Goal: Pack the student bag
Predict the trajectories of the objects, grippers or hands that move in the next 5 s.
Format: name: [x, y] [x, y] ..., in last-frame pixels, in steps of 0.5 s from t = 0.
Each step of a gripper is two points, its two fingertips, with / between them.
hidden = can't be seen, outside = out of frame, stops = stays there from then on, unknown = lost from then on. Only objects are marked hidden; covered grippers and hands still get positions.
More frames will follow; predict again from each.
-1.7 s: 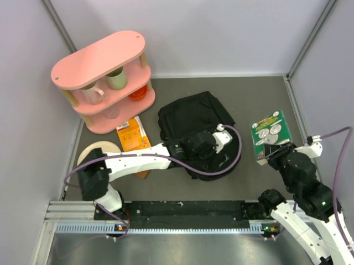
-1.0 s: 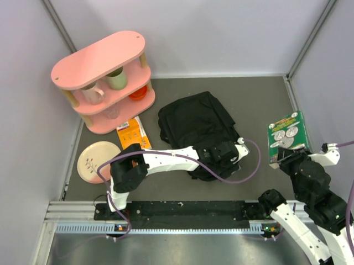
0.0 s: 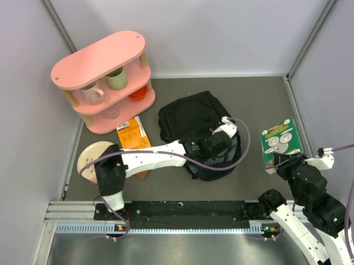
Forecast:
green book: [282, 145] [246, 149] [223, 151] [214, 146] [211, 138] [208, 132] [205, 131] [204, 135] [205, 136] hidden hidden
robot's left gripper: [212, 145]/[212, 145] [208, 121]/[208, 121] [210, 122]/[210, 122] [210, 123]/[210, 123] [211, 124]/[211, 124] [210, 124]/[210, 124] [206, 122]/[206, 122] [205, 124]/[205, 124] [206, 125]/[206, 125] [207, 126]/[207, 126] [204, 126]/[204, 126]
robot's right gripper: [275, 153]/[277, 155] [244, 159]/[246, 160] [221, 159]/[223, 161] [214, 153]/[214, 155] [213, 146]/[214, 148] [206, 139]/[207, 141] [199, 134]/[201, 141] [203, 143]/[207, 151] [209, 150]/[210, 151] [200, 140]/[201, 142] [195, 136]/[196, 138]

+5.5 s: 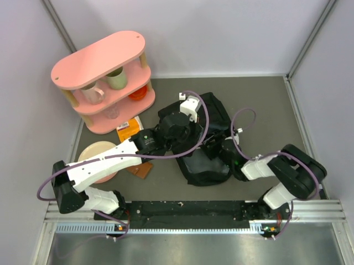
pink mug: [92, 93] [92, 93] [92, 93] [92, 93] [92, 93] [92, 93] [94, 92] [105, 93] [118, 94] hidden [163, 92]
robot's left gripper: [201, 128]/[201, 128] [198, 128]/[201, 129] [175, 127]/[193, 131] [133, 134]/[152, 129] [118, 136]/[134, 126] [112, 137]/[127, 127] [112, 137]/[127, 127] [116, 146]/[131, 137] [114, 139]/[129, 129] [116, 134]/[131, 125] [119, 137]/[134, 129]
robot's right gripper: [198, 136]/[201, 145] [209, 139]/[214, 147] [235, 140]/[242, 146] [191, 142]/[201, 144] [156, 132]/[167, 133] [145, 136]/[154, 137] [144, 139]/[153, 139] [143, 140]/[152, 141] [143, 140]/[153, 141] [138, 116]/[148, 117] [145, 122]/[155, 122]

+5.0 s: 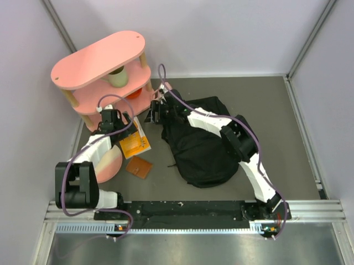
pink mug: [163, 92] [164, 93] [164, 94] [164, 94] [164, 94] [164, 94] [165, 93] [172, 93] [179, 92] stops
robot's left gripper: [119, 137]/[135, 129] [118, 137]/[133, 128] [118, 135]/[133, 127] [120, 141]/[136, 133] [116, 151]/[132, 143] [116, 153]/[132, 144] [116, 153]/[132, 144] [116, 153]/[132, 144] [116, 153]/[132, 143] [117, 152]/[133, 143] [119, 152]/[135, 143]
robot's right gripper: [145, 122]/[155, 123] [146, 113]/[157, 114] [159, 102]/[171, 104] [164, 96]/[174, 102] [163, 95]/[170, 105] [163, 87]/[168, 96] [167, 86]/[168, 88] [169, 86]/[169, 86] [174, 90]/[174, 90] [177, 90]/[177, 90] [173, 94]/[175, 92]

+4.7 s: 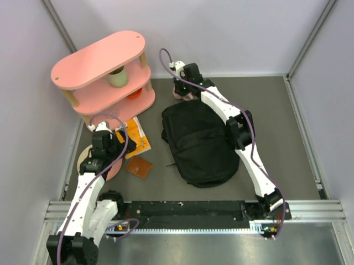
pink mug: [183, 92] [181, 91] [179, 90] [178, 88] stops
robot's left gripper: [118, 152]/[134, 144] [119, 151]/[135, 143] [119, 151]/[135, 142] [119, 150]/[135, 142] [116, 151]/[132, 142] [115, 148]/[131, 138] [116, 142]/[132, 134] [117, 142]/[133, 135] [118, 145]/[133, 137] [122, 144]/[137, 135] [126, 145]/[140, 137]
robot's right gripper: [175, 91]/[175, 91] [171, 94]/[176, 88] [168, 90]/[175, 84] [166, 84]/[174, 77] [165, 84]/[175, 75] [158, 93]/[168, 88] [151, 129]/[158, 128] [145, 130]/[152, 131] [142, 129]/[149, 131] [142, 131]/[149, 132] [144, 135]/[151, 136]

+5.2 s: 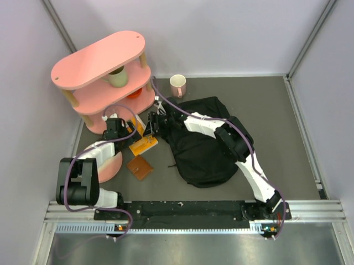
orange book: [138, 135] [139, 135] [141, 134] [144, 134] [147, 133] [148, 127] [146, 122] [144, 124] [156, 125] [174, 122] [179, 120]
robot's left gripper: [127, 145]/[140, 137] [128, 144]/[141, 136] [131, 143]/[144, 136] [136, 143]/[146, 137] [133, 142]/[145, 135] [119, 130]/[134, 123] [133, 124]/[143, 120] [138, 122]/[139, 121] [147, 114]/[148, 114] [166, 111]/[167, 111] [171, 111]/[171, 111]
robot's right gripper: [144, 136]/[152, 136] [145, 131]/[154, 130] [146, 131]/[154, 131] [148, 132]/[152, 132] [150, 135]/[150, 135] [154, 118]/[154, 118] [158, 127]/[158, 127] [182, 120]/[188, 126] [194, 144]/[202, 147] [187, 135]/[191, 142] [191, 127]/[191, 130]

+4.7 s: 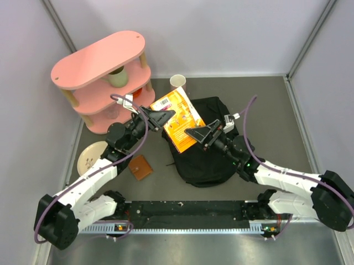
orange book: [178, 120] [179, 119] [195, 120] [249, 117] [274, 129] [274, 132] [266, 141] [249, 154] [222, 154] [209, 141] [201, 135]
robot's left gripper: [172, 111]/[173, 110] [173, 111]/[174, 111] [174, 114]/[181, 111] [188, 132]/[204, 141] [205, 160]/[214, 179] [209, 173]/[213, 183] [211, 152]/[211, 152] [211, 121]/[211, 121] [215, 125]/[215, 125] [215, 125]/[215, 125] [208, 127]/[208, 127]
robot's right gripper: [187, 130]/[189, 137] [193, 126]/[192, 129] [203, 128]/[203, 128] [253, 128]/[254, 129] [277, 138]/[278, 139] [275, 141]/[276, 142] [271, 146]/[272, 147] [252, 160]/[252, 161] [225, 159]/[226, 160] [214, 144]/[215, 145] [208, 144]/[212, 151]

